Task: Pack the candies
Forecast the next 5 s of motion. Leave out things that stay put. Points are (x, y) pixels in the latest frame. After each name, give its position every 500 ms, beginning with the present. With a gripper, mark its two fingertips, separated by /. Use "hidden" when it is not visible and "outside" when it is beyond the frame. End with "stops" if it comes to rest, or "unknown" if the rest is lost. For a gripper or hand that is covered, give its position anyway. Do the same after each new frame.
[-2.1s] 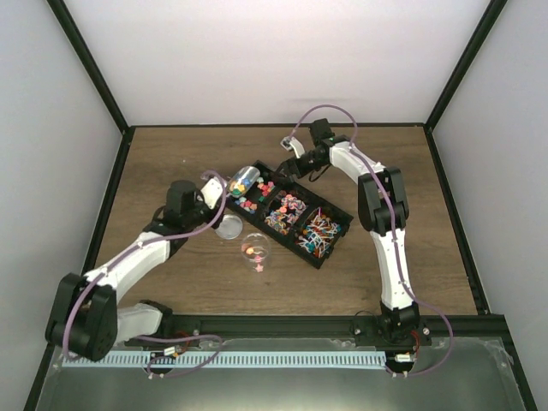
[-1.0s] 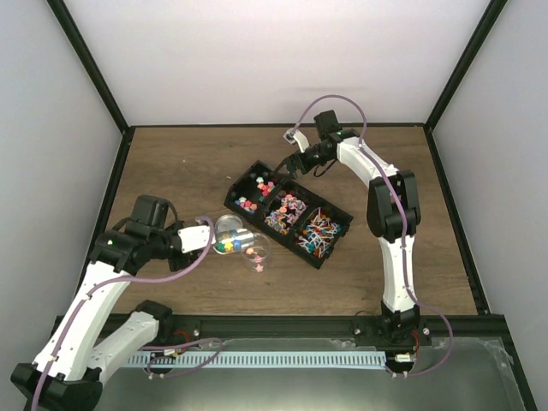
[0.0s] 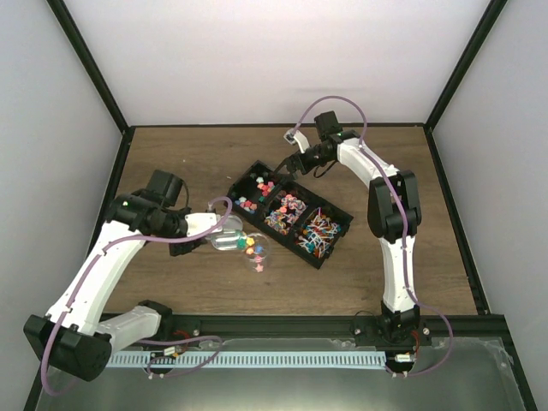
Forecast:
metal scoop: (225, 240) (224, 234) (228, 196) (237, 198) (249, 196) (260, 191) (256, 192) (248, 186) (242, 189) (234, 222) (229, 241)
robot's left gripper: (205, 239)/(205, 242) (203, 233)/(203, 236) (210, 198)/(212, 200) (224, 203)/(225, 204) (237, 196)/(238, 198) (248, 197)/(250, 199) (245, 200)/(247, 201) (238, 194)/(239, 195) (226, 196)/(227, 198) (212, 230)/(213, 233) (205, 241)/(205, 244)
robot's right gripper: (276, 174)/(289, 164) (276, 174)/(289, 164) (279, 180)/(292, 171) (289, 188)/(300, 181) (289, 190)/(296, 185) (288, 190)/(294, 186) (289, 190)/(295, 186) (288, 190)/(298, 185) (287, 190)/(301, 182) (287, 185)/(301, 177) (286, 185)/(300, 177)

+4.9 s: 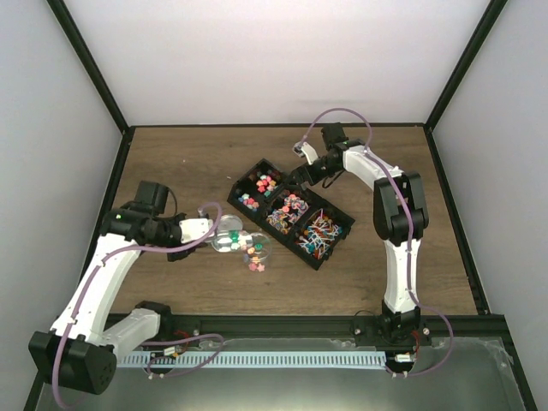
metal scoop: (229, 241) (229, 240) (230, 241) (232, 238) (232, 223) (233, 205) (239, 200) (247, 203) (252, 202) stops
black three-compartment candy tray: (290, 213) (290, 213) (290, 213) (290, 213) (287, 211) (277, 204) (271, 199) stops
robot's left gripper: (205, 241)/(206, 244) (206, 237)/(206, 240) (209, 237)/(209, 241) (210, 234)/(210, 237) (211, 225)/(212, 228) (214, 207)/(215, 209) (219, 201)/(220, 202) (234, 204)/(236, 206) (243, 202)/(244, 204) (246, 202)/(248, 204) (248, 202)/(249, 204)
robot's right gripper: (286, 185)/(300, 177) (285, 185)/(300, 176) (285, 184)/(300, 176) (284, 194)/(300, 184) (276, 195)/(295, 183) (266, 184)/(285, 174) (268, 178)/(284, 170) (286, 183)/(294, 180) stops

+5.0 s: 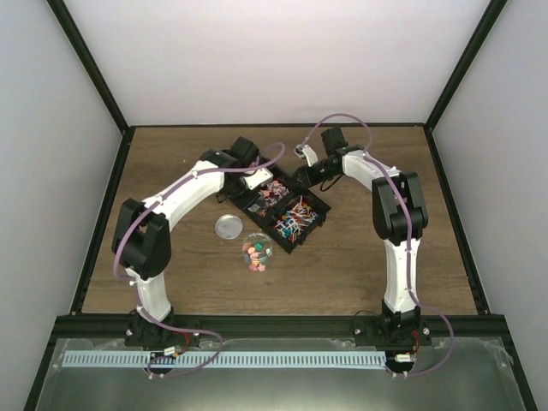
metal scoop: (256, 203) (259, 202) (265, 199) (272, 193) (271, 195) (271, 195) (267, 191) (261, 185) (257, 179) (250, 187) (237, 213)
robot's left gripper: (248, 202)/(250, 204) (247, 204)/(248, 206) (254, 199)/(256, 201) (260, 200)/(262, 201) (259, 205)/(260, 206) (259, 206)/(261, 207) (255, 201)/(257, 203) (247, 204)/(249, 205) (243, 190)/(245, 192) (234, 195)/(236, 197) (215, 227)/(216, 230)
robot's right gripper: (289, 184)/(292, 182) (289, 184)/(292, 182) (289, 184)/(292, 182) (291, 182)/(294, 181) (290, 184)/(293, 183) (290, 185)/(293, 183) (289, 186)/(295, 184) (288, 189)/(299, 183) (289, 183)/(303, 175) (289, 180)/(304, 171) (288, 175)/(302, 164)

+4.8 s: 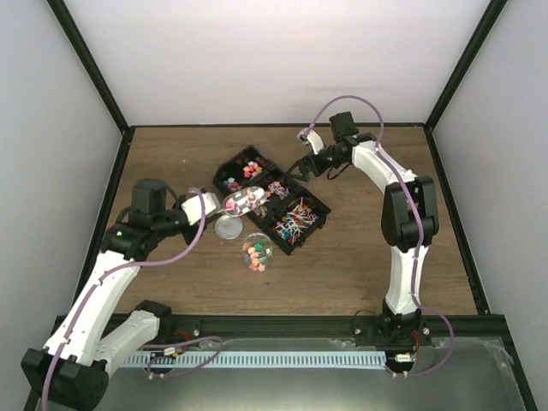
metal scoop: (241, 202) (233, 229) (228, 242) (228, 240) (230, 242) (231, 241) (237, 216) (242, 192) (243, 189) (242, 191) (241, 193)
robot's left gripper: (220, 212)/(221, 214) (208, 242)/(209, 245) (206, 243)/(206, 246) (206, 237)/(206, 240) (210, 237)/(210, 240) (212, 234)/(212, 237) (212, 222)/(212, 225) (226, 195)/(228, 197) (227, 193)/(229, 195) (226, 196)/(227, 198) (225, 197)/(226, 199)
robot's right gripper: (288, 174)/(303, 163) (285, 176)/(299, 165) (284, 177)/(298, 165) (284, 177)/(299, 165) (284, 177)/(299, 165) (285, 177)/(299, 165) (285, 176)/(299, 165) (284, 181)/(299, 172) (284, 181)/(300, 172) (284, 180)/(300, 171) (285, 184)/(301, 176)

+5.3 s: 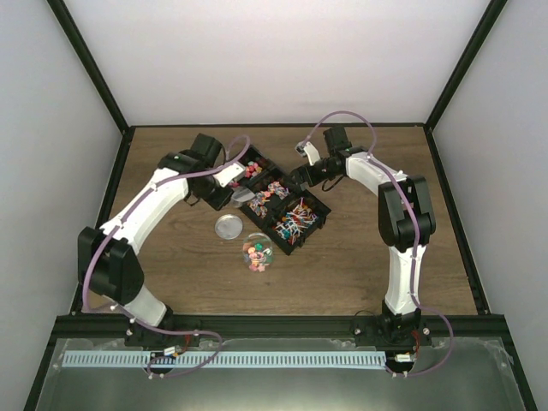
metal scoop: (241, 195) (248, 197) (255, 199) (260, 197) (266, 195) (272, 193) (272, 194) (268, 194) (258, 193) (244, 197) (234, 217)
robot's left gripper: (226, 199)/(228, 200) (239, 198)/(241, 200) (245, 198)/(247, 199) (253, 196)/(255, 197) (259, 196)/(260, 197) (261, 200)/(263, 202) (264, 200)/(265, 202) (254, 202)/(256, 204) (248, 193)/(250, 195) (230, 193)/(232, 196) (214, 228)/(216, 230)
robot's right gripper: (285, 184)/(300, 176) (285, 186)/(299, 179) (285, 188)/(298, 183) (286, 188)/(293, 185) (287, 186)/(292, 184) (288, 185)/(292, 183) (289, 185)/(293, 182) (288, 185)/(294, 181) (286, 187)/(299, 179) (287, 183)/(301, 172) (287, 183)/(302, 170)

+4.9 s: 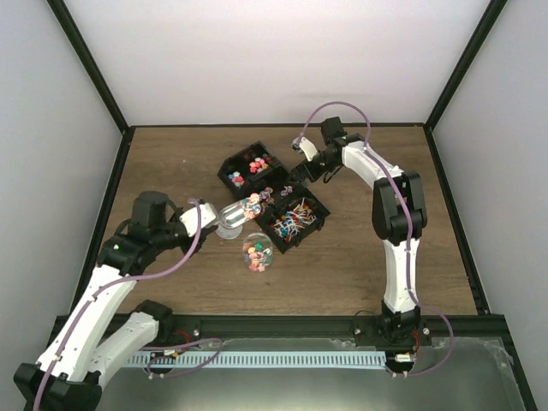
metal scoop: (235, 213) (230, 241) (231, 246) (230, 244) (230, 240) (234, 241) (233, 237) (244, 207) (250, 202) (259, 199) (268, 199)
robot's left gripper: (216, 224)/(217, 227) (209, 246)/(210, 249) (209, 249)/(210, 252) (209, 244)/(209, 247) (212, 238)/(212, 241) (213, 237)/(213, 240) (213, 233)/(213, 236) (229, 198)/(230, 201) (235, 194)/(236, 196) (247, 198)/(248, 200) (260, 201)/(261, 203)
robot's right gripper: (287, 183)/(302, 170) (287, 184)/(302, 171) (286, 183)/(302, 170) (286, 186)/(302, 173) (286, 186)/(302, 173) (286, 187)/(302, 174) (286, 186)/(302, 173) (285, 182)/(299, 171) (290, 182)/(299, 177) (292, 185)/(296, 182) (294, 184)/(296, 183)

